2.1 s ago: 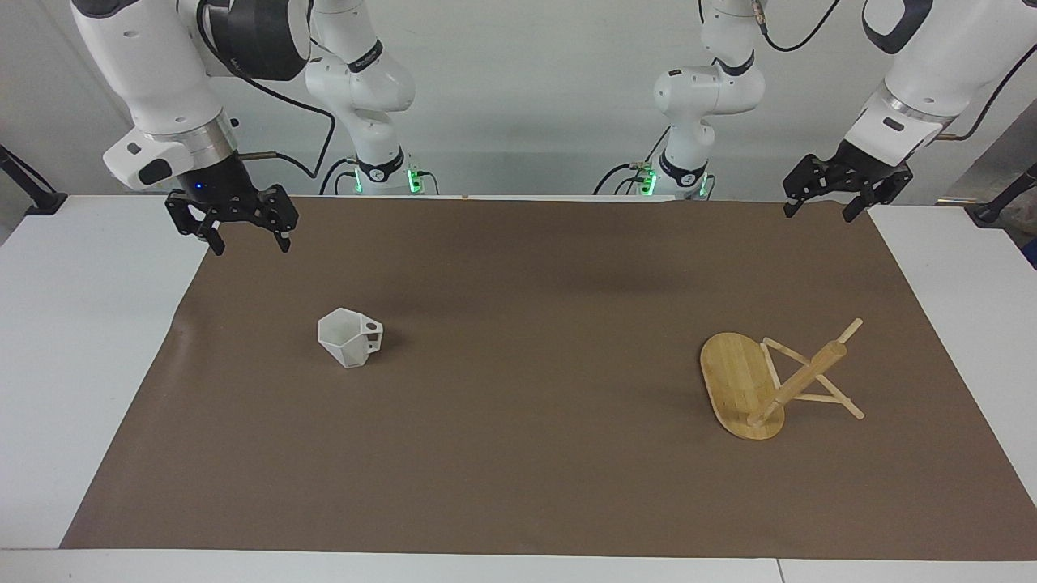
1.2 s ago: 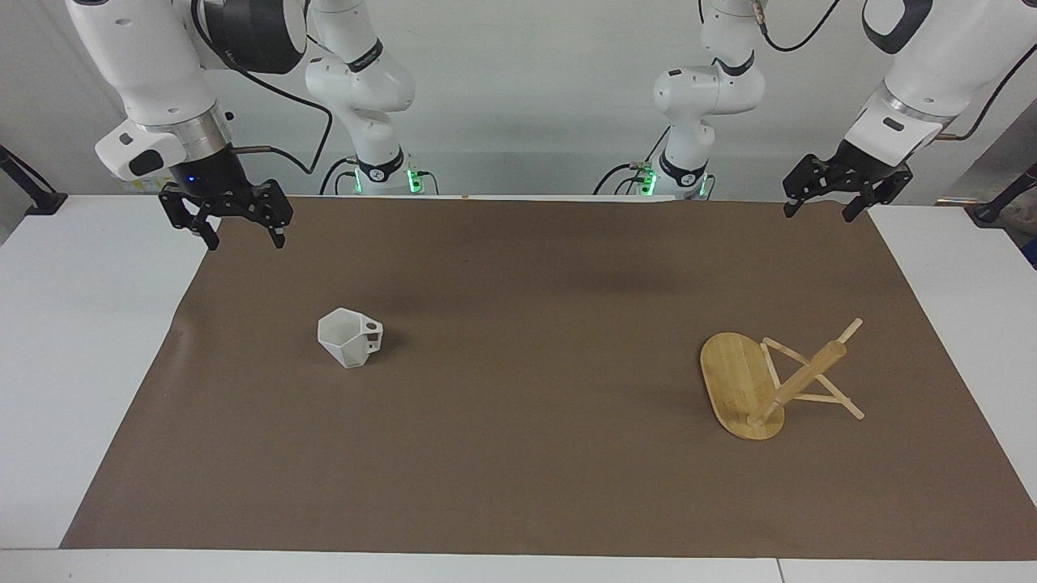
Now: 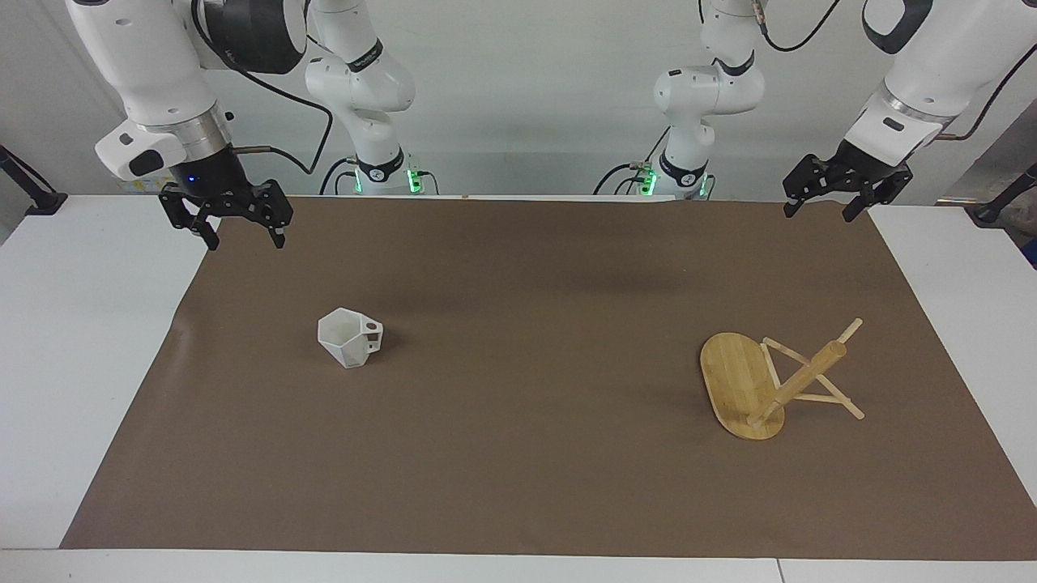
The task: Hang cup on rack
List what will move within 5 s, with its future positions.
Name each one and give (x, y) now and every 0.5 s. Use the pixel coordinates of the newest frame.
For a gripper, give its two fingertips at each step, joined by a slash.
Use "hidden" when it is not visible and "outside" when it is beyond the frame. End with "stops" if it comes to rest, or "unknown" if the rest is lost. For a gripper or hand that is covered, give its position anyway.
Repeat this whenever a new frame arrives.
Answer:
robot's right gripper: (217, 246)/(279, 244) (217, 246)/(279, 244) (216, 246)/(277, 244) (217, 246)/(278, 245) (226, 251)/(286, 249) (258, 298)/(311, 296) (275, 336)/(324, 333) (284, 337)/(332, 334) (287, 337)/(332, 335) (302, 339)/(336, 337) (316, 340)/(330, 339)

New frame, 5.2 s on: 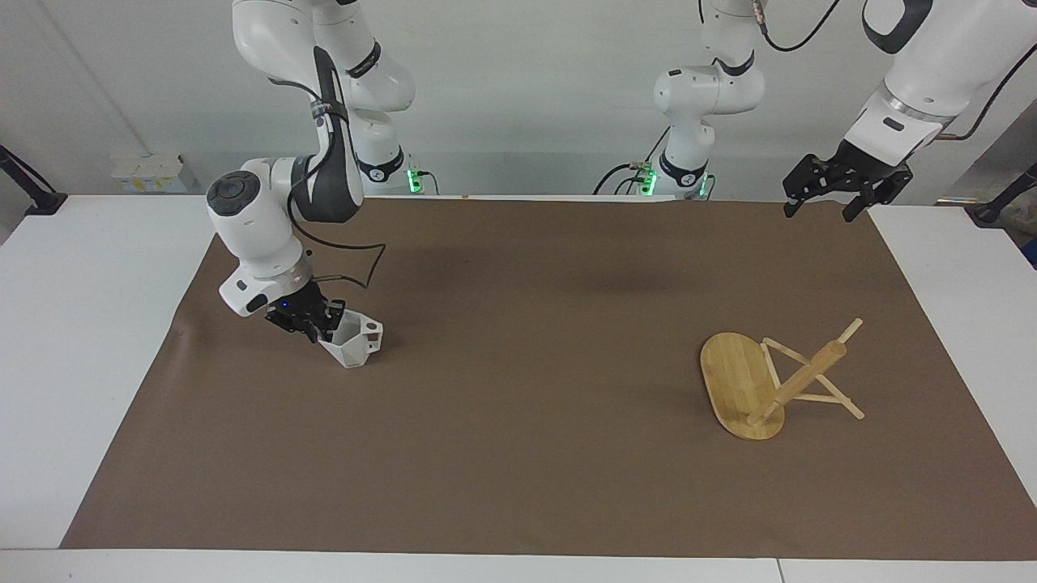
white faceted cup: (348, 337) (376, 329) (434, 292) (518, 228) (571, 206) (635, 198) (671, 197) (691, 185) stops
robot's left gripper: (791, 212)/(847, 215) (791, 212)/(847, 215) (791, 212)/(847, 215) (791, 212)/(847, 215) (789, 211)/(844, 214) (760, 211)/(817, 233) (754, 199)/(797, 237) (756, 205)/(793, 245) (765, 201)/(789, 233) (739, 191)/(764, 227) (731, 186)/(762, 227)
robot's right gripper: (320, 340)/(327, 340) (332, 338)/(334, 338) (400, 304)/(401, 304) (502, 231)/(503, 230) (575, 210)/(577, 209) (632, 211)/(634, 210) (646, 199)/(648, 198) (662, 194)/(664, 192) (661, 197)/(663, 195) stops

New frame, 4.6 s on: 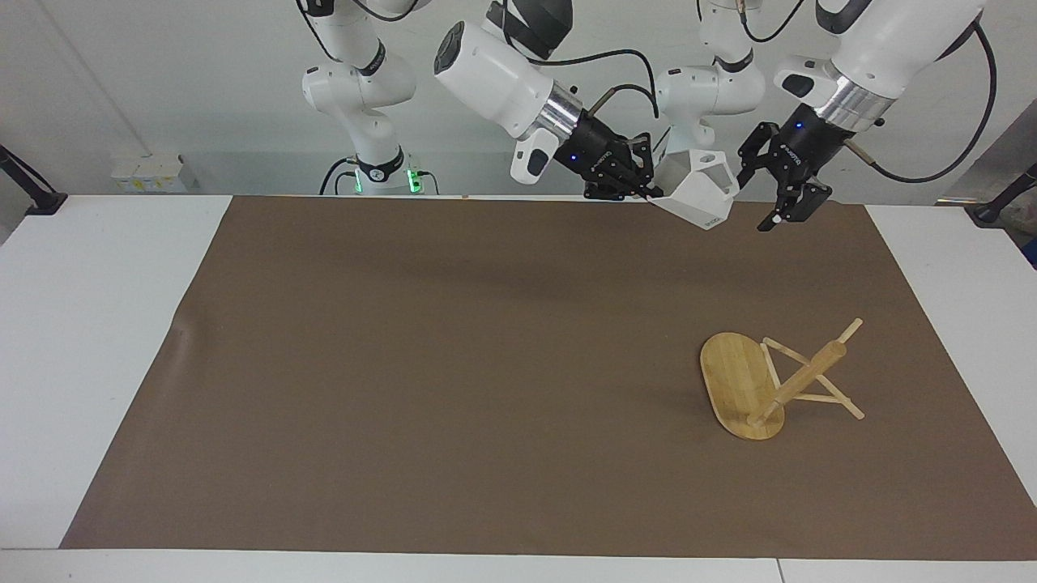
robot's left gripper: (732, 186)/(760, 226) (733, 186)/(764, 227) (737, 191)/(772, 231) (730, 193)/(763, 233) (723, 191)/(753, 231) (722, 190)/(752, 231) (711, 190)/(740, 233) (700, 197)/(726, 241) (693, 201)/(719, 246) stops

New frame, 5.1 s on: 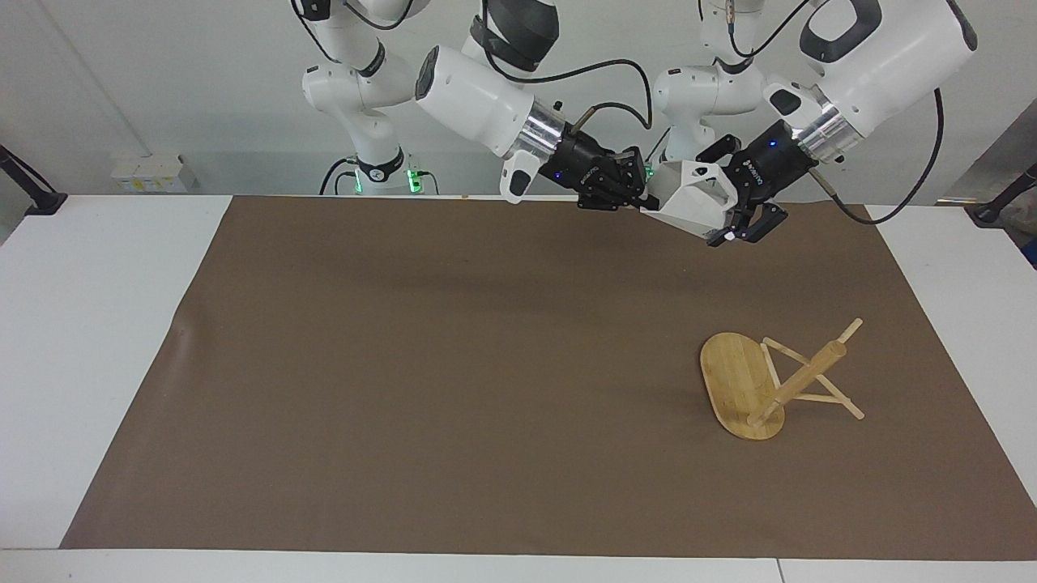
white faceted cup: (693, 198) (693, 198) (693, 196) (693, 189) (694, 175) (701, 173) (708, 172) (721, 201) (733, 212) (734, 223) (742, 271)
robot's left gripper: (686, 197)/(711, 243) (685, 195)/(710, 242) (686, 203)/(706, 239) (686, 202)/(705, 238) (686, 182)/(702, 216) (698, 179)/(716, 213) (711, 175)/(736, 207) (711, 190)/(745, 217) (716, 196)/(752, 221) (708, 211)/(742, 231) (706, 246)/(739, 261)
robot's right gripper: (655, 209)/(656, 208) (655, 208)/(656, 207) (656, 206)/(657, 204) (655, 206)/(658, 204) (643, 213)/(669, 196) (628, 221)/(669, 191) (599, 241)/(637, 214) (551, 266)/(585, 249) (492, 272)/(532, 259) (394, 269)/(447, 263) (340, 276)/(397, 271)

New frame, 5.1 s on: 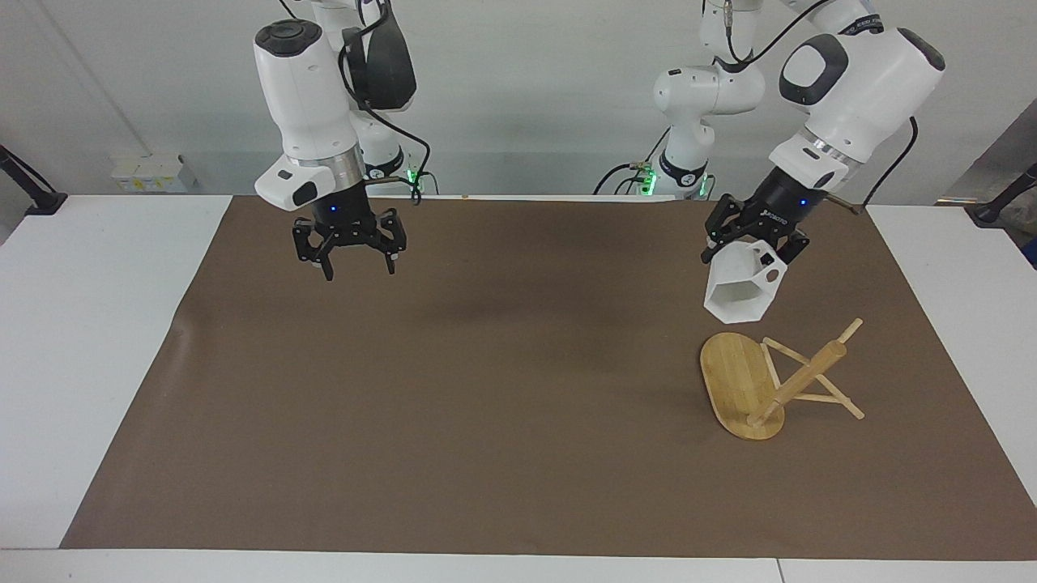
white faceted cup: (744, 282) (736, 310) (728, 321) (730, 327) (737, 342) (740, 351) (747, 354) (757, 359) stops
robot's left gripper: (707, 257)/(740, 272) (700, 285)/(732, 298) (688, 298)/(720, 310) (691, 301)/(722, 311) (696, 317)/(726, 326) (698, 329)/(728, 336) (706, 337)/(736, 343) (717, 342)/(746, 347) stops
robot's right gripper: (335, 277)/(392, 271) (323, 275)/(380, 270) (315, 259)/(373, 255) (300, 259)/(358, 257) (289, 254)/(346, 253) (258, 235)/(317, 234) (229, 221)/(288, 223) (239, 221)/(298, 223) stops

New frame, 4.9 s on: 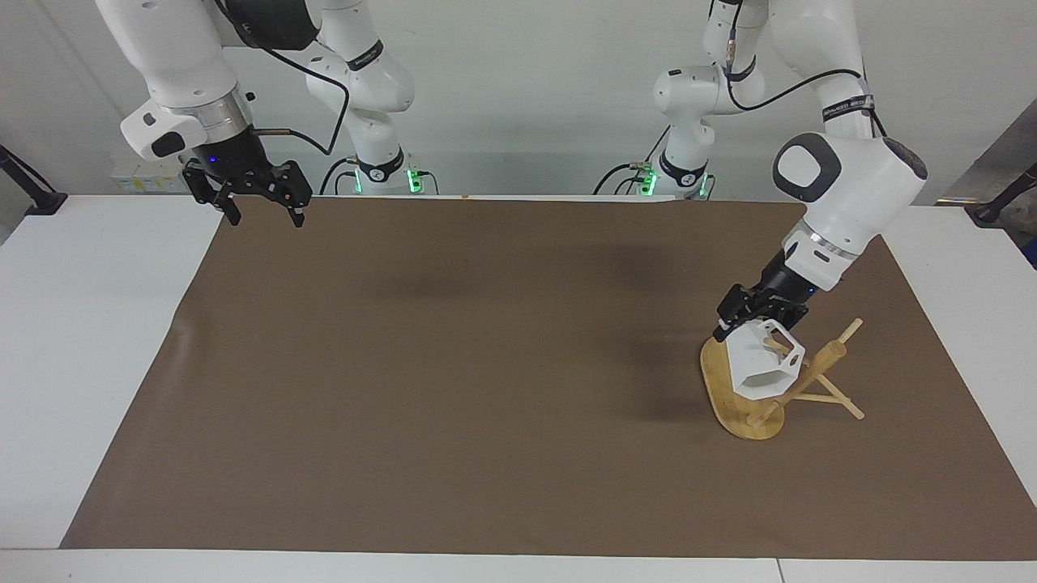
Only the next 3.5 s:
white faceted cup: (763, 360) (769, 370) (772, 376) stops
robot's left gripper: (721, 340)/(748, 344) (727, 336)/(757, 340) (734, 315)/(780, 322) (749, 286)/(798, 291) (763, 246)/(816, 250) (787, 223)/(846, 226) (796, 220)/(856, 223) (805, 207)/(865, 209)

